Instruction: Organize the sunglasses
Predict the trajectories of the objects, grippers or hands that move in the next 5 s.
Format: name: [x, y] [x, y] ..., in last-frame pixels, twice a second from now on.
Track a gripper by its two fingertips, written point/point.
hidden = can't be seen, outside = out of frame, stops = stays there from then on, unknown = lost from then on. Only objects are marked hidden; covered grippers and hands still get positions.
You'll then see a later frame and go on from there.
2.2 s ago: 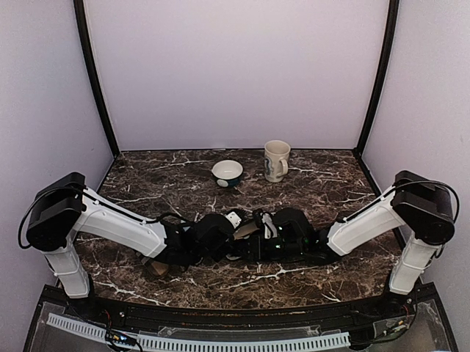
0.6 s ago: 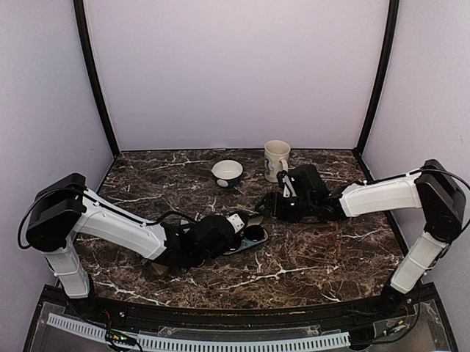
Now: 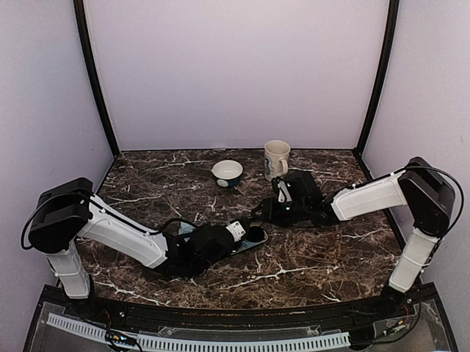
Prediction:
black checkered glasses case: [242, 240] [243, 242] [243, 245] [243, 246] [243, 247] [243, 248] [243, 248] [242, 249] [242, 247] [241, 239] [225, 216]
robot's left gripper: [221, 227]/[222, 230] [222, 234]/[224, 237] [221, 237]/[230, 247] [222, 241]/[233, 253] [222, 246]/[234, 260] [220, 249]/[233, 266] [211, 258]/[224, 276] [208, 256]/[225, 281] [219, 247]/[236, 271] [229, 235]/[240, 248] [211, 210]/[225, 220]
robot's right gripper: [252, 214]/[263, 218] [253, 217]/[264, 221] [255, 220]/[265, 223] [257, 223]/[266, 226] [258, 232]/[268, 234] [257, 234]/[267, 236] [258, 235]/[268, 237] [259, 232]/[275, 234] [264, 229]/[281, 231] [270, 229]/[288, 230] [275, 229]/[292, 230]

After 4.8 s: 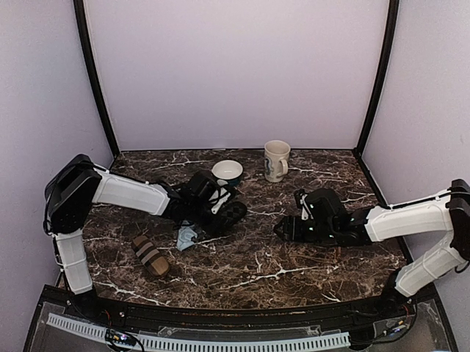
black checkered glasses case: [227, 219] [222, 212] stops
brown plaid glasses case: [151, 256] [151, 256] [151, 256] [151, 256] [151, 256] [151, 258] [172, 245] [205, 229] [224, 224] [227, 224] [229, 229]
robot's left gripper: [214, 217]/[227, 227] [204, 208]/[225, 222] [165, 211]/[192, 220] [133, 236]/[161, 234] [136, 258]/[164, 251] [143, 257]/[169, 252] [155, 254]/[175, 255] [202, 230]/[214, 233] [224, 226]/[230, 228] [230, 227]/[232, 228] [232, 233]/[233, 234]
robot's right gripper: [275, 228]/[292, 230] [277, 230]/[295, 231] [262, 228]/[280, 227] [221, 245]/[238, 240] [218, 245]/[235, 241] [219, 247]/[235, 242] [222, 245]/[238, 241] [238, 207]/[251, 205] [232, 220]/[236, 214] [234, 224]/[234, 220] [234, 219]/[235, 216]

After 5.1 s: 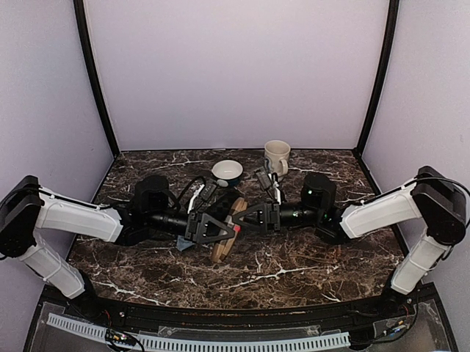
brown plaid glasses case: [229, 230] [231, 230] [232, 229] [234, 229] [234, 229] [234, 227] [235, 221] [236, 216] [237, 217] [238, 219] [239, 221]
robot's left gripper: [232, 233]/[233, 234] [234, 231]/[234, 232] [236, 231]/[235, 232] [236, 230]/[237, 232] [232, 228]/[237, 232] [231, 227]/[237, 232] [221, 221]/[234, 233] [228, 216]/[243, 228] [229, 218]/[239, 226] [225, 221]/[234, 227] [234, 224]/[235, 225]
robot's right gripper: [233, 219]/[235, 215] [236, 217]/[236, 212] [239, 217]/[238, 214] [240, 218]/[239, 214] [240, 216]/[240, 213] [241, 215]/[241, 213] [237, 206]/[244, 206] [236, 205]/[247, 206] [237, 204]/[248, 206] [245, 194]/[258, 196] [242, 203]/[250, 199]

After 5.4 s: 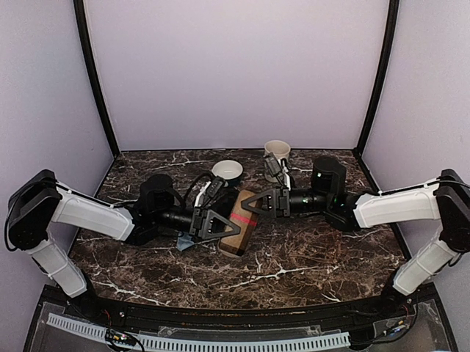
brown plaid glasses case: [241, 224] [240, 224] [239, 215] [239, 210] [239, 211] [237, 211] [229, 210] [228, 210] [238, 210] [240, 211] [242, 214]
robot's left gripper: [239, 230]/[238, 230] [240, 230]/[239, 230] [227, 209]/[246, 216] [221, 215]/[247, 231] [221, 213]/[248, 230] [227, 216]/[245, 228] [225, 219]/[241, 227] [221, 219]/[232, 223] [236, 218]/[240, 221] [238, 221]/[239, 223] [238, 224]/[239, 226]
robot's right gripper: [242, 205]/[243, 204] [242, 205]/[243, 205] [241, 198]/[246, 200] [243, 192]/[248, 195] [243, 195]/[249, 198] [242, 196]/[248, 199] [240, 197]/[249, 201] [244, 207]/[252, 203] [244, 207]/[248, 198] [245, 204]/[247, 193] [249, 207]/[247, 201]

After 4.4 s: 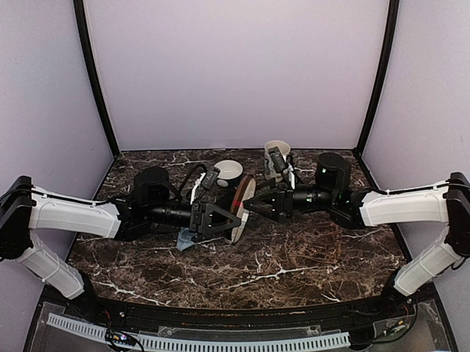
brown plaid glasses case: [239, 210] [241, 213] [241, 217] [240, 220] [237, 221] [233, 222] [230, 224] [232, 225] [235, 228] [242, 228] [250, 227]
robot's left gripper: [237, 220]/[239, 222] [238, 224]/[239, 226] [237, 227]/[238, 229] [233, 230]/[235, 232] [231, 230]/[233, 233] [228, 230]/[232, 232] [223, 233]/[229, 235] [220, 235]/[228, 236] [223, 230]/[229, 232] [224, 223]/[229, 228] [236, 226]/[242, 233]
robot's right gripper: [245, 204]/[247, 194] [249, 207]/[247, 201] [250, 209]/[248, 204] [247, 213]/[246, 209] [246, 215]/[245, 212] [244, 214]/[245, 213] [241, 219]/[244, 220] [242, 222]/[245, 224] [248, 232]/[252, 233] [252, 225]/[260, 225] [264, 226]/[271, 224]

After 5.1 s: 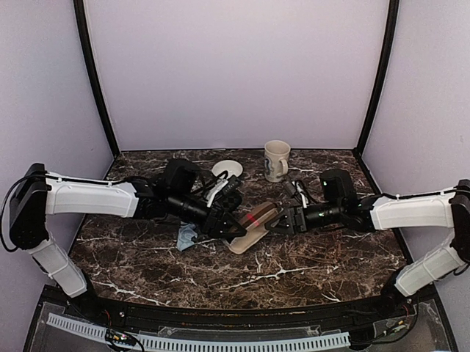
brown plaid glasses case: [252, 227] [238, 235] [224, 234] [225, 228] [223, 228] stops
robot's left gripper: [238, 225]/[244, 232] [228, 231]/[233, 237] [211, 232]/[216, 232] [215, 225]/[219, 223] [213, 227]/[218, 225] [207, 227]/[217, 226] [193, 208]/[208, 213] [173, 222]/[188, 228] [183, 238]/[193, 242] [186, 241]/[193, 244] [190, 243]/[191, 244]
robot's right gripper: [266, 227]/[273, 225] [271, 230]/[279, 229] [269, 234]/[278, 233] [269, 234]/[277, 233] [269, 234]/[277, 233] [269, 234]/[277, 234] [275, 222]/[288, 221] [283, 218]/[299, 217] [279, 222]/[294, 221] [277, 223]/[292, 222] [275, 226]/[290, 225]

